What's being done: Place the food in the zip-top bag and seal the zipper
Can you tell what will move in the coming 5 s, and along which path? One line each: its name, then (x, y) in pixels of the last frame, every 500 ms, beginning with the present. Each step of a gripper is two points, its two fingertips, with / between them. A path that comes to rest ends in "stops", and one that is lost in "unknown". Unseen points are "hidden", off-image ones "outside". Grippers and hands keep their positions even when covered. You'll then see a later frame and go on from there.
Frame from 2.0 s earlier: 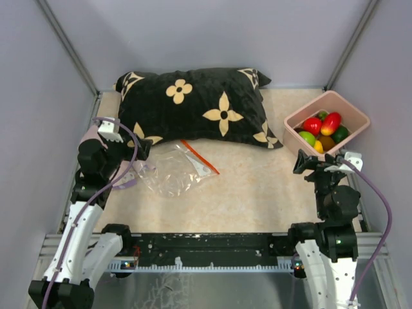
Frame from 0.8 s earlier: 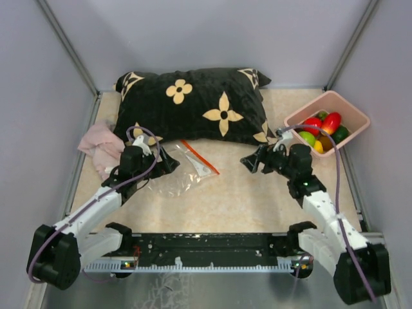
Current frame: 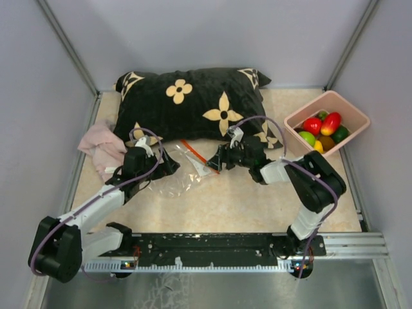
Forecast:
clear zip-top bag with orange zipper: (176, 169) (178, 170) (180, 170) (181, 170) (183, 166) (185, 168) (189, 170) (192, 170) (189, 173) stops
robot's left gripper: (163, 170)/(179, 165) (165, 176)/(181, 171) (168, 177)/(184, 173) (170, 177)/(186, 173) (173, 166)/(188, 160) (178, 163)/(192, 157) (175, 151)/(190, 147) (189, 162)/(201, 155) (197, 163)/(208, 156) (200, 168)/(208, 163) (204, 168)/(204, 168)
robot's right gripper: (206, 163)/(216, 159) (201, 167)/(209, 163) (202, 169)/(207, 166) (205, 173)/(206, 172) (202, 164)/(202, 164) (204, 166)/(204, 166) (216, 156)/(217, 156) (217, 160)/(217, 159) (213, 165)/(213, 165) (209, 172)/(209, 172) (207, 176)/(208, 176)

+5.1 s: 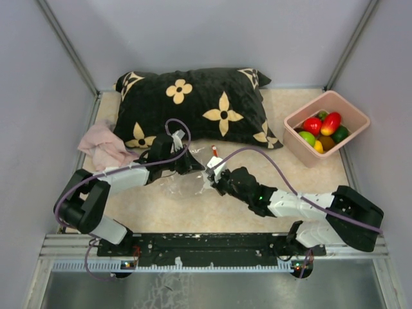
clear zip-top bag with orange zipper: (190, 173) (193, 166) (198, 162) (201, 162) (204, 161) (208, 157) (214, 155) (219, 156) (218, 157) (214, 158) (212, 156)
robot's left gripper: (204, 168)/(204, 168) (203, 165)/(203, 165) (203, 161)/(203, 161) (204, 161)/(204, 161) (205, 162)/(205, 162) (195, 156)/(203, 159) (201, 153)/(214, 158) (217, 160)/(233, 166) (215, 160)/(233, 165) (202, 156)/(215, 159) (190, 152)/(202, 154)
robot's right gripper: (208, 177)/(208, 177) (215, 172)/(220, 165) (225, 169)/(233, 163) (222, 163)/(230, 160) (222, 162)/(224, 161) (222, 155)/(222, 155) (233, 151)/(234, 151) (234, 153)/(235, 153) (230, 155)/(230, 155) stops

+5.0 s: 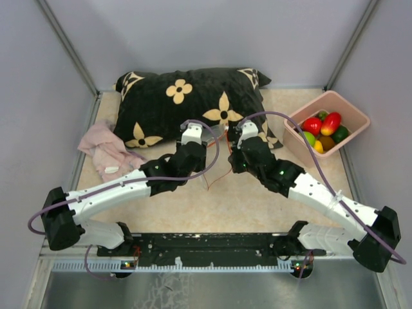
clear zip-top bag with orange zipper: (212, 156) (210, 154) (211, 154) (208, 154) (207, 153) (206, 156) (205, 154) (204, 155) (201, 154) (198, 156) (190, 154)
robot's left gripper: (191, 152)/(203, 154) (174, 149)/(186, 150) (182, 150)/(195, 153) (187, 143)/(200, 146) (188, 147)/(189, 147) (194, 152)/(197, 153) (188, 145)/(201, 148) (186, 148)/(187, 148) (183, 144)/(183, 144) (187, 150)/(187, 150) (185, 149)/(185, 149)
robot's right gripper: (229, 158)/(230, 158) (233, 155)/(234, 155) (227, 156)/(227, 156) (223, 153)/(224, 153) (227, 152)/(231, 151) (221, 148)/(222, 148) (216, 144)/(216, 144) (223, 146)/(223, 146) (226, 146)/(227, 146) (214, 151)/(221, 148) (205, 150)/(218, 142)

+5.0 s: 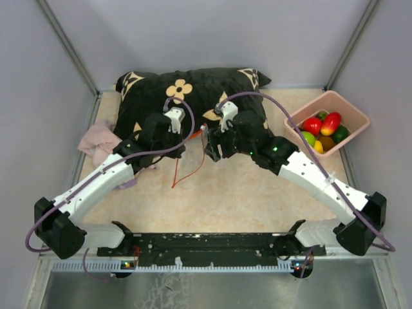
clear zip-top bag with orange zipper: (189, 154) (180, 144) (180, 145) (188, 145) (195, 146) (199, 146) (193, 150) (194, 158) (193, 159) (190, 159) (190, 158)
robot's left gripper: (185, 149)/(185, 149) (169, 139)/(169, 139) (176, 142)/(176, 142) (192, 139)/(192, 139) (195, 140)/(195, 140) (187, 139)/(187, 139) (176, 143)/(176, 143) (188, 152)/(188, 152) (196, 150)/(196, 150) stops
robot's right gripper: (205, 150)/(218, 141) (244, 124)/(263, 120) (242, 125)/(259, 123) (212, 137)/(226, 133) (204, 142)/(213, 140) (218, 144)/(218, 144) (204, 146)/(205, 146) (224, 160)/(224, 160) (217, 152)/(223, 151) (230, 131)/(245, 129) (284, 113)/(302, 115)

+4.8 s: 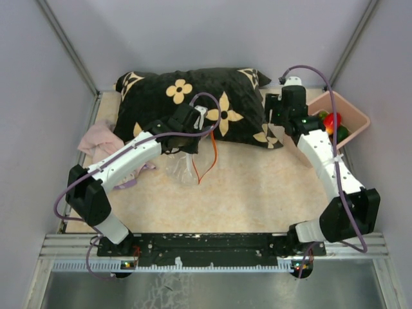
clear zip-top bag with orange zipper: (190, 159) (189, 157) (188, 156) (188, 157) (188, 157) (187, 158) (187, 159) (186, 159) (189, 159) (193, 158) (200, 157)
red and yellow mango: (330, 124) hidden (330, 124) (330, 125) (330, 124) (329, 121) (316, 116) (271, 128) (243, 134) (221, 137) (216, 146)
robot's left gripper: (197, 150)/(197, 150) (195, 148)/(195, 148) (193, 148)/(193, 148) (194, 149)/(194, 149) (195, 150)/(195, 150) (195, 151)/(195, 151) (196, 152)/(196, 152) (195, 152)/(195, 152) (197, 151)/(197, 151) (201, 150)/(201, 150) (208, 149)/(208, 149)
robot's right gripper: (267, 114)/(284, 115) (310, 108)/(329, 114) (324, 118)/(342, 125) (322, 119)/(339, 125) (322, 120)/(335, 125) (323, 115)/(336, 121) (311, 100)/(325, 104) (260, 118)/(273, 121) (224, 128)/(235, 129) (209, 128)/(218, 128) (206, 135)/(215, 134)

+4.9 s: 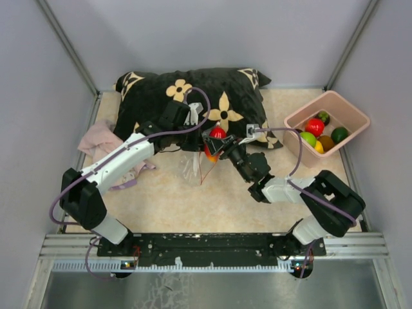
red and yellow mango: (214, 144) (221, 151) (218, 155) (215, 159) (210, 165) (203, 166) (197, 167) (196, 168) (197, 167) (200, 163) (201, 167)
robot's left gripper: (207, 150)/(207, 150) (211, 147)/(211, 147) (209, 148)/(209, 148) (206, 151)/(206, 151) (212, 151)/(212, 151) (210, 156)/(210, 156) (210, 151)/(210, 151) (210, 151)/(210, 151) (205, 148)/(205, 148) (187, 143)/(187, 143) (183, 142)/(183, 142)
robot's right gripper: (205, 135)/(214, 135) (212, 143)/(222, 141) (207, 145)/(216, 141) (204, 157)/(214, 154) (196, 163)/(206, 157) (200, 163)/(213, 154) (213, 159)/(227, 152) (222, 155)/(234, 151) (225, 149)/(226, 149) (225, 143)/(225, 143) (226, 147)/(227, 147)

